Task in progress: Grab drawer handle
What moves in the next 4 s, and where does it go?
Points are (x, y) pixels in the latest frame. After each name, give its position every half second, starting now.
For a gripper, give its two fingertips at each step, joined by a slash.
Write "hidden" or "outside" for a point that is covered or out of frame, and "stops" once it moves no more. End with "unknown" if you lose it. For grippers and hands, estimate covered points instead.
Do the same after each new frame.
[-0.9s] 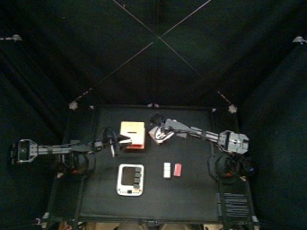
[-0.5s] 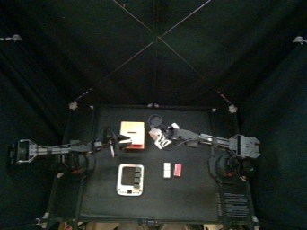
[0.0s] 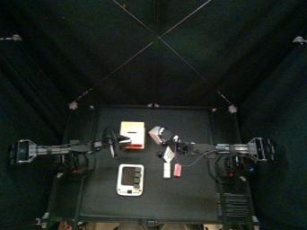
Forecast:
robot's left gripper: (129, 137)/(131, 145) (129, 138)/(130, 142) (128, 143)/(130, 149) (127, 145)/(131, 148) (128, 147)/(133, 148) (129, 147)/(134, 148) (129, 145)/(135, 145) stops
robot's right gripper: (155, 153)/(160, 144) (153, 157)/(155, 148) (147, 145)/(151, 137) (143, 137)/(145, 133) (140, 131)/(140, 131) (137, 129)/(137, 128) stops

